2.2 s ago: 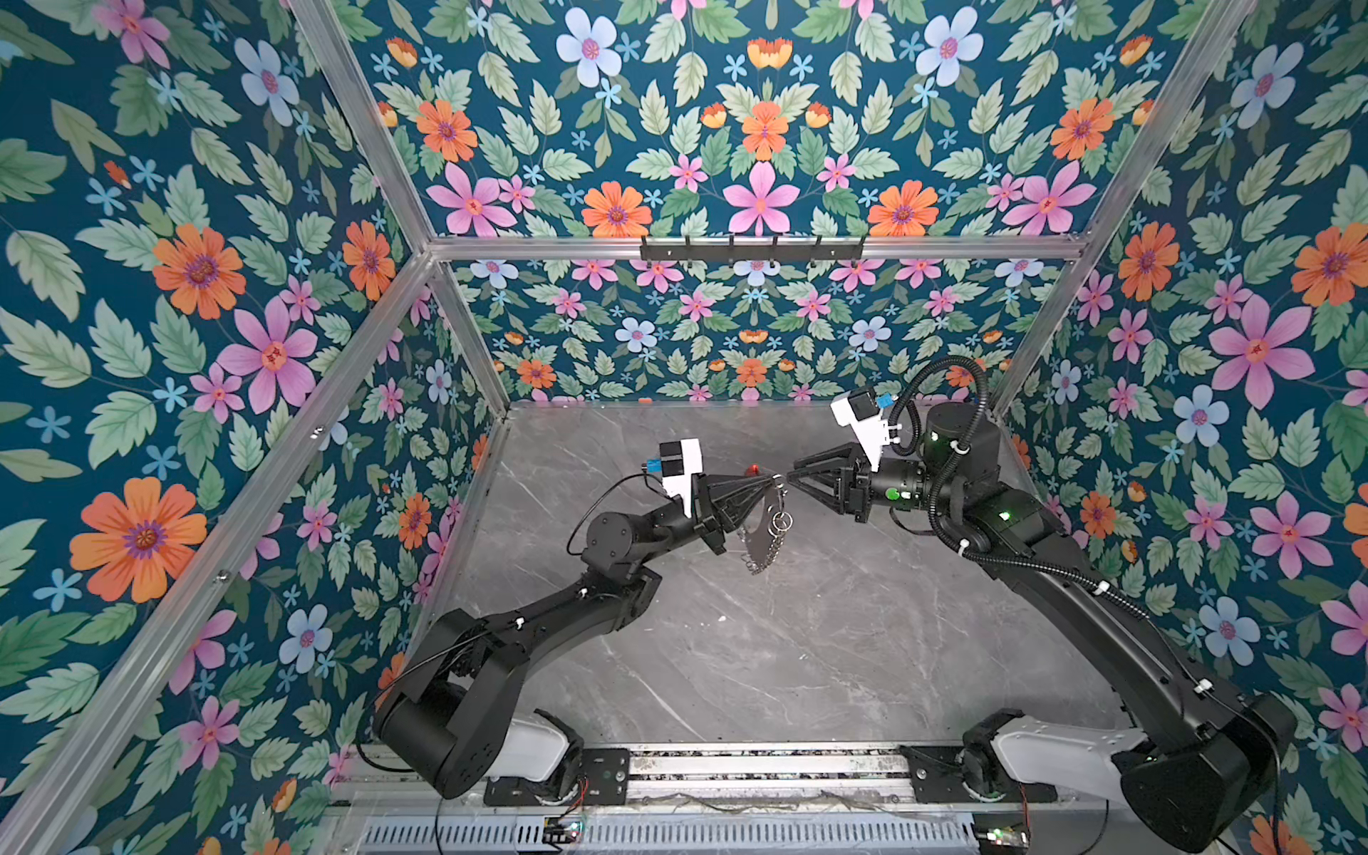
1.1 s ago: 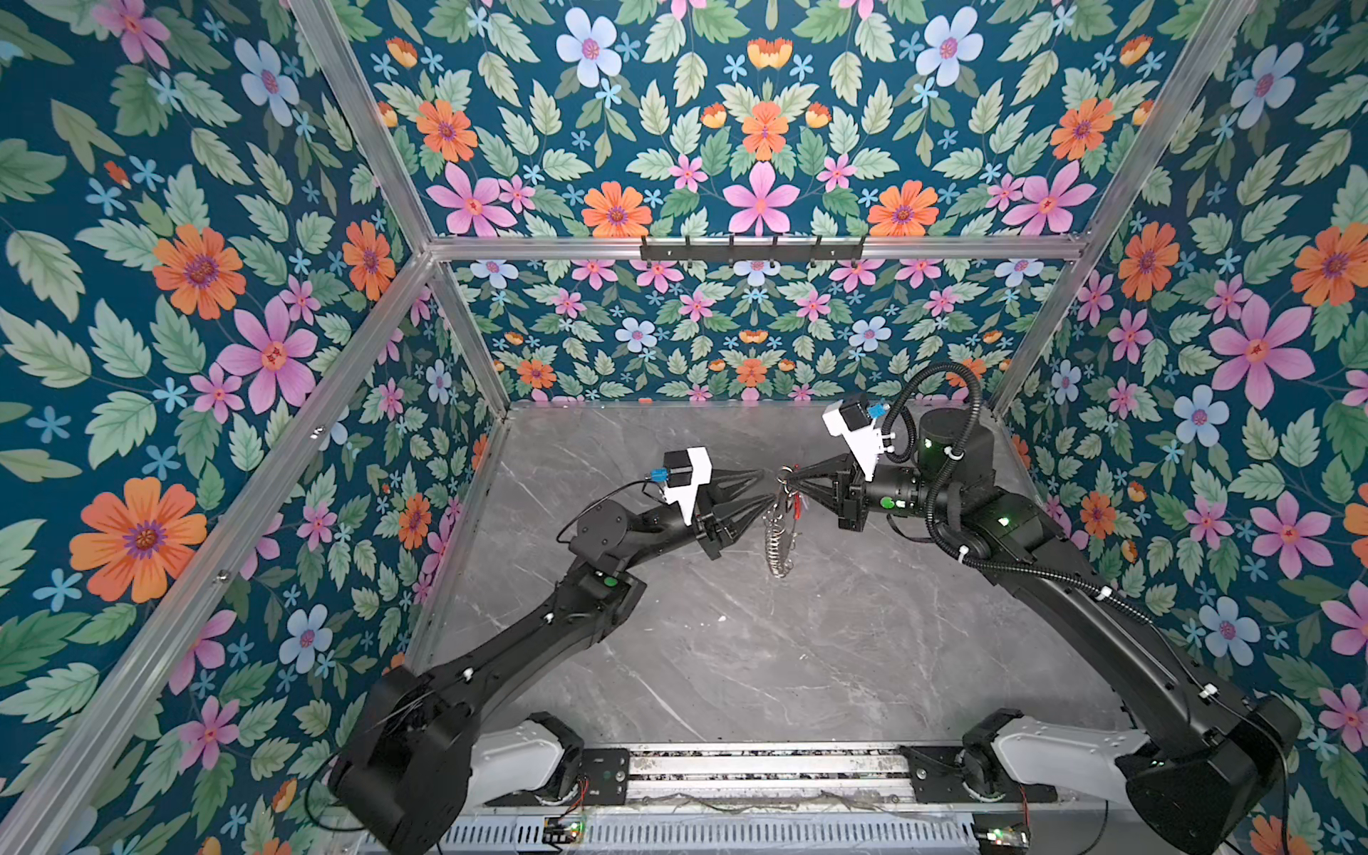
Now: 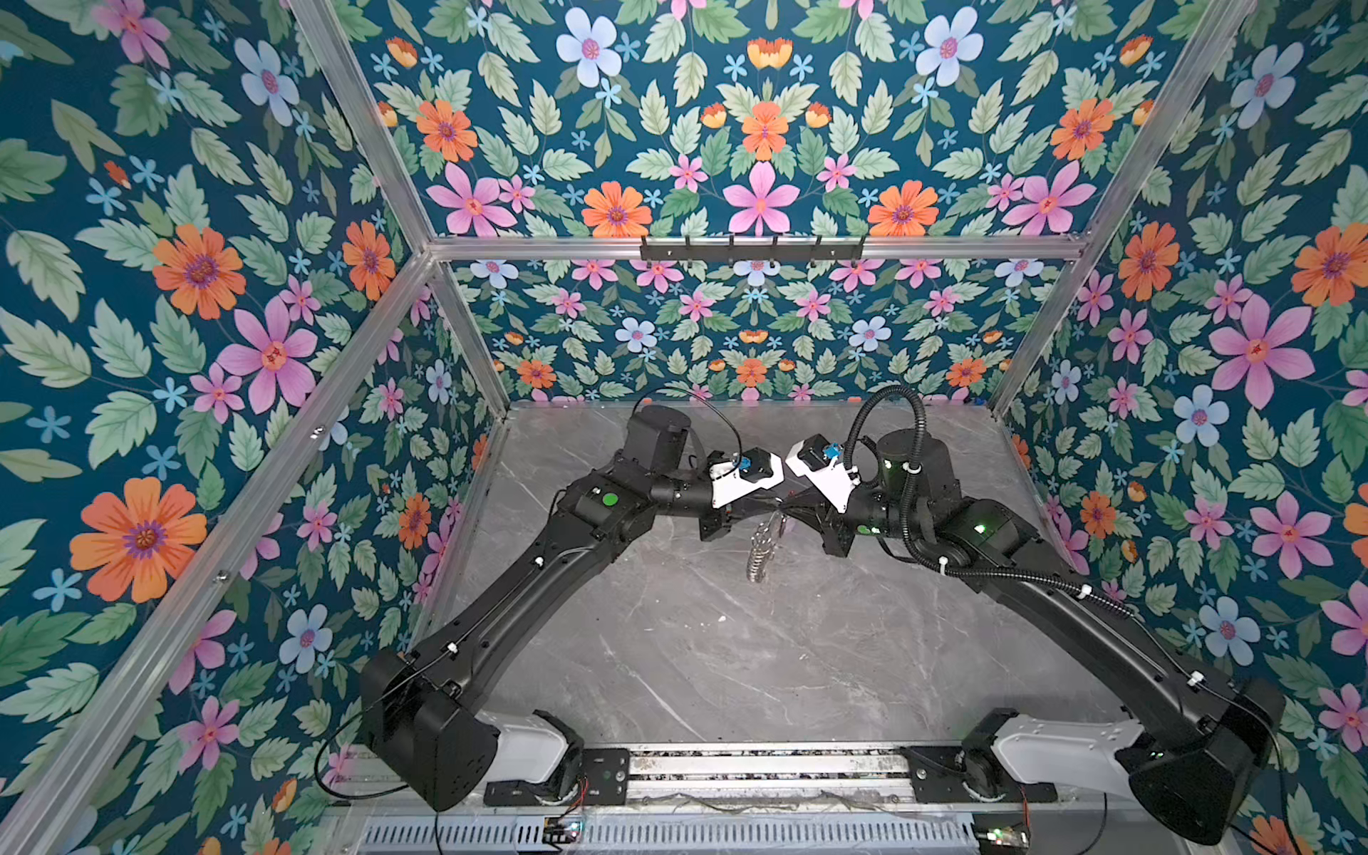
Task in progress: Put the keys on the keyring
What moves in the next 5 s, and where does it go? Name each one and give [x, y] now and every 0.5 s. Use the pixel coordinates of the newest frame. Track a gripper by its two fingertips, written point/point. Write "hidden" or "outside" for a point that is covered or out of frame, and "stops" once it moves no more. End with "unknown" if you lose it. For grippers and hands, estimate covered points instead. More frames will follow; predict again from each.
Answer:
robot's left gripper: [778, 498]/[779, 508] [779, 500]/[780, 509] [770, 506]/[770, 506] [772, 489]/[772, 489] [774, 481]/[774, 481] stops
robot's right gripper: [781, 507]/[781, 507] [781, 511]/[781, 511] [778, 504]/[786, 491] [783, 489]/[791, 475] [781, 490]/[786, 479] [789, 485]/[795, 468] [785, 488]/[786, 480] [783, 484]/[783, 484] [778, 482]/[778, 482] [778, 483]/[778, 477] [795, 479]/[799, 469]

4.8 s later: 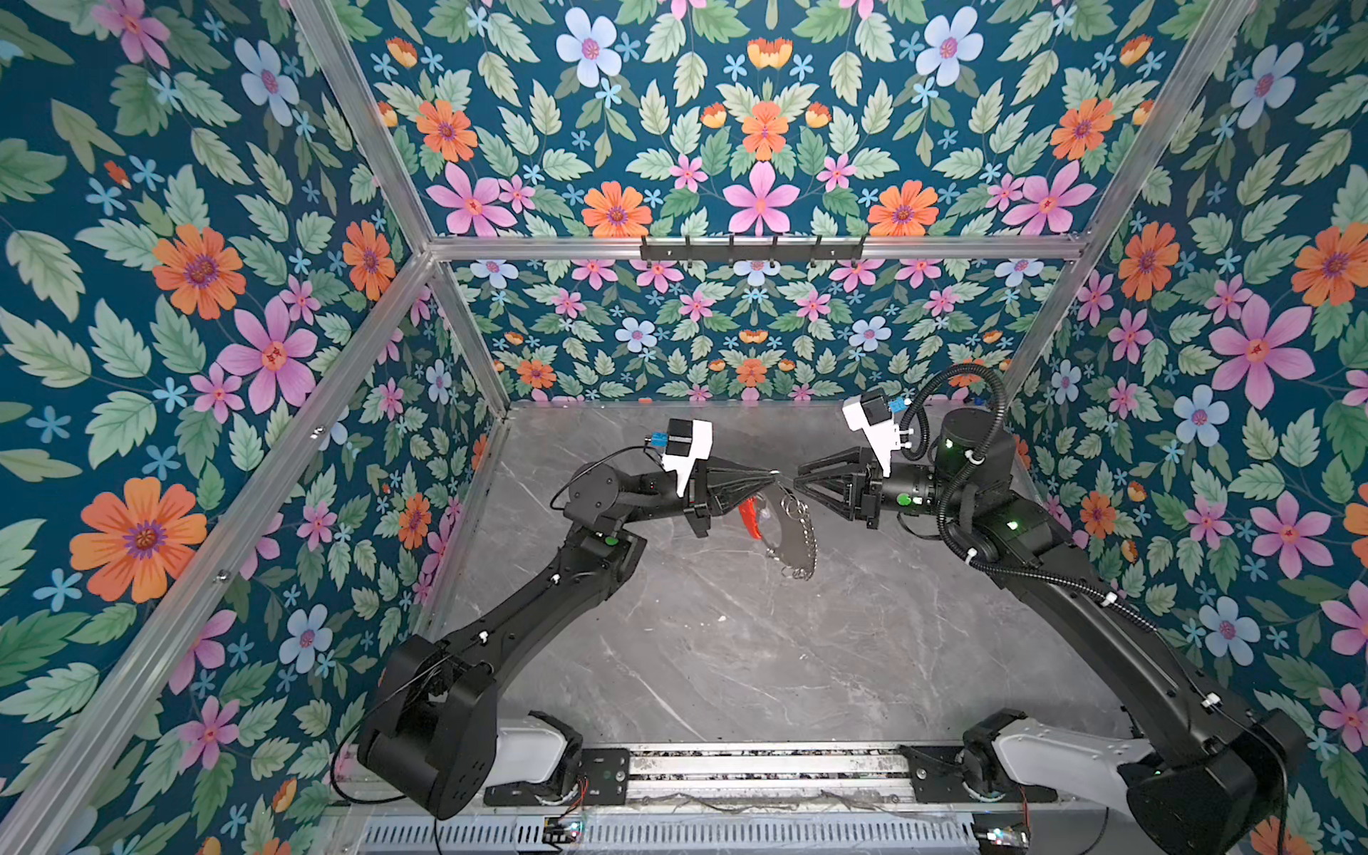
metal keyring with red handle: [780, 528] [771, 530] [769, 511] [788, 521] [781, 529] [773, 537] [777, 537] [773, 530] [753, 506] [736, 488] [783, 520]
robot's right gripper: [795, 481]/[799, 471] [788, 481]/[790, 469] [786, 474]/[786, 474] [789, 481]/[789, 481] [788, 498]/[788, 498] [783, 498]/[783, 498] [793, 478]/[800, 467] [794, 480]/[795, 475] [784, 486]/[783, 480] [767, 488]/[767, 485] [787, 494]/[788, 479]

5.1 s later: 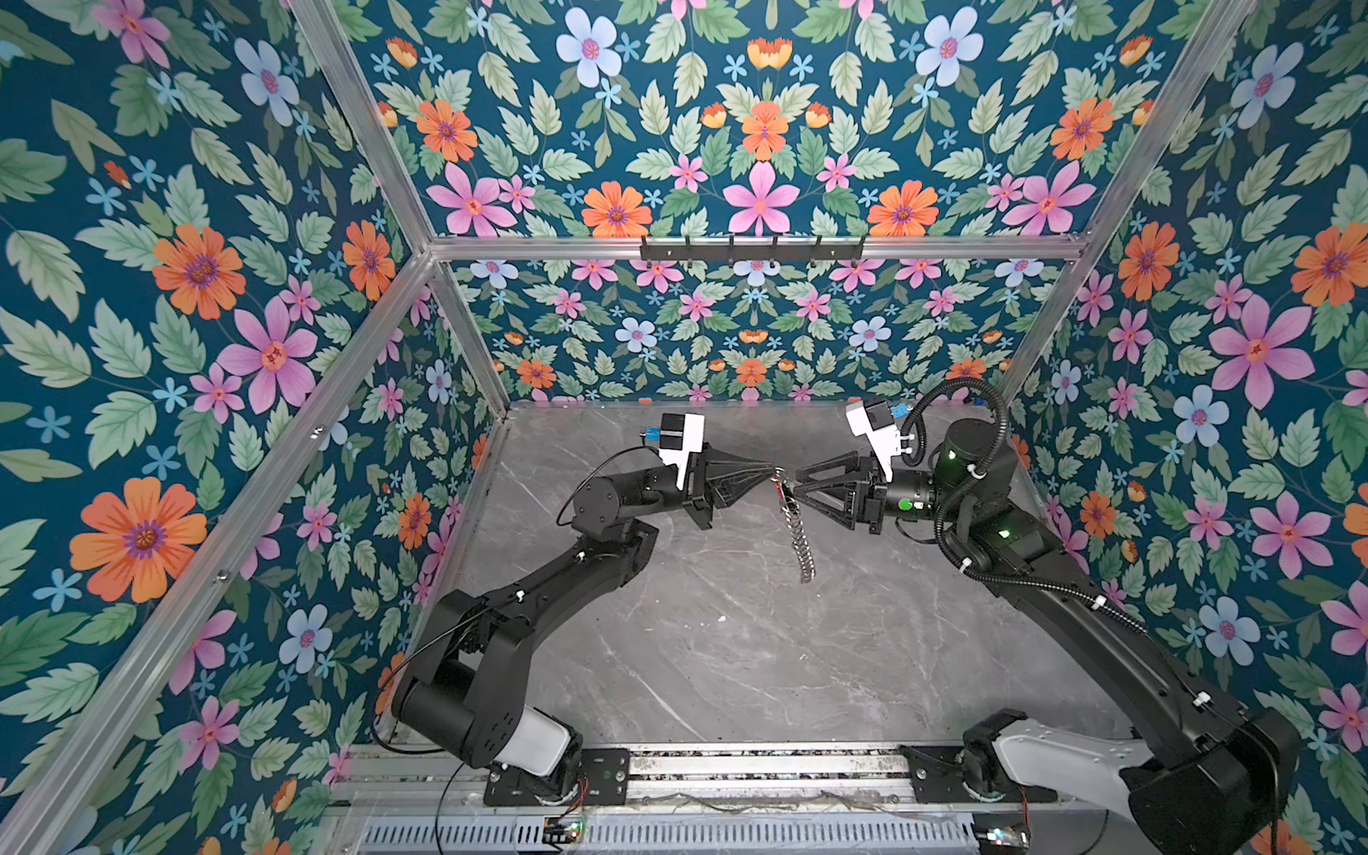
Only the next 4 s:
metal keyring with red handle: [795, 528] [778, 519] [772, 506] [764, 515] [756, 539] [747, 563] stops
black-headed key: [787, 494] [789, 496] [786, 494] [781, 499] [774, 507] [768, 516] [773, 521] [785, 524] [793, 526]
robot's left gripper: [771, 466]/[771, 466] [772, 466]/[772, 466] [775, 460]/[775, 460] [775, 463]/[775, 463] [751, 511]/[751, 511] [763, 531]/[763, 531] [764, 492]/[787, 511] [599, 508]/[651, 521] [553, 537]/[606, 536]
robot's right gripper: [794, 491]/[797, 476] [790, 481]/[790, 474] [781, 485]/[781, 477] [780, 490]/[782, 479] [829, 508]/[850, 499] [835, 513]/[872, 509] [877, 516]/[926, 529] [911, 528]/[967, 537] [911, 526]/[963, 530]

